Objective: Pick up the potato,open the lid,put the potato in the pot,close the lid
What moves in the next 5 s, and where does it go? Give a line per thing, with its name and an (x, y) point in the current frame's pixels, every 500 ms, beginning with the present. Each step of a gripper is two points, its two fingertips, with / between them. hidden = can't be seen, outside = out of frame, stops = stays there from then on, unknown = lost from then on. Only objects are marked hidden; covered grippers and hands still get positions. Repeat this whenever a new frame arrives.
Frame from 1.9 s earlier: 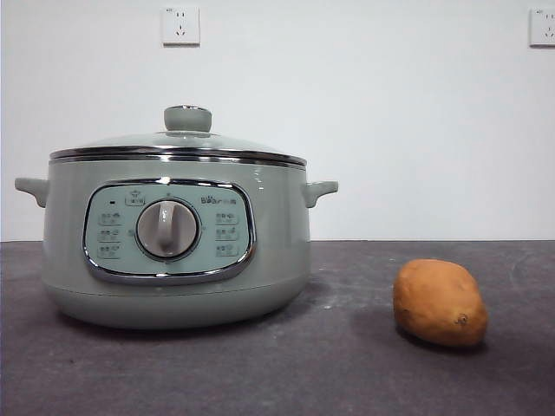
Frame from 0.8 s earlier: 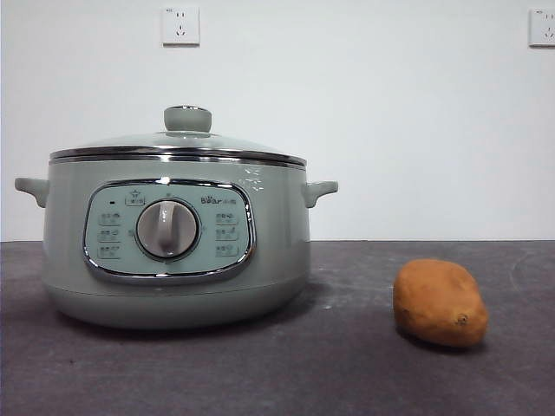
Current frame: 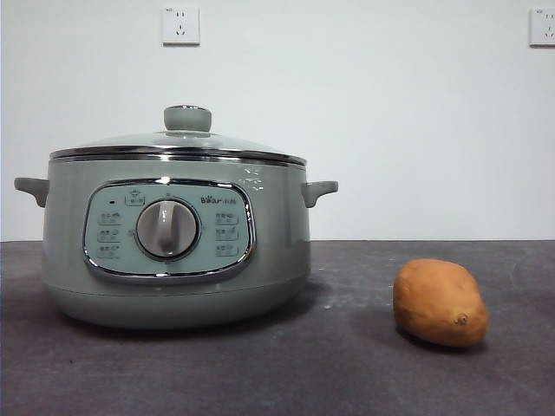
orange-brown potato: (441, 302) (441, 302) (441, 302) (446, 303) (497, 195) (525, 144) (540, 124) (521, 115) (429, 87) (270, 102) (194, 154)
glass pot lid with knob: (178, 142) (178, 142) (178, 142) (178, 142) (178, 142) (178, 142) (178, 142) (161, 103) (145, 67) hidden hidden
left gripper: outside outside outside outside (0, 52)/(5, 27) (114, 82)/(153, 59) (163, 114)/(213, 104) (148, 81)/(197, 77) (130, 38)/(180, 33) outside outside
right gripper: outside (532, 76)/(553, 102) (391, 206)/(500, 229) (396, 308)/(486, 303) (441, 202)/(532, 186) (472, 151)/(548, 144) (489, 133)/(553, 129) (469, 121)/(551, 113) (383, 87)/(472, 88) (235, 99)/(304, 110) (158, 186)/(223, 190)

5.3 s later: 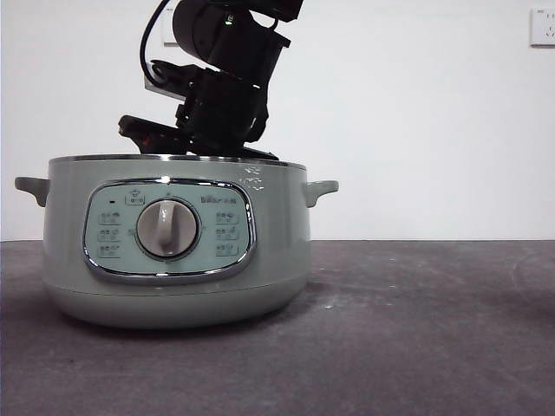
glass pot lid with knob: hidden hidden hidden (122, 35) (172, 103) (183, 131) (180, 141) stops
left gripper: outside outside outside outside (166, 75)/(214, 76) (177, 106)/(223, 110) (171, 124)/(217, 124) (168, 124)/(215, 122) (116, 21)/(169, 22) outside outside
right gripper: (154, 224)/(219, 230) (157, 177)/(233, 192) (180, 94)/(251, 117) outside outside outside outside outside outside outside outside

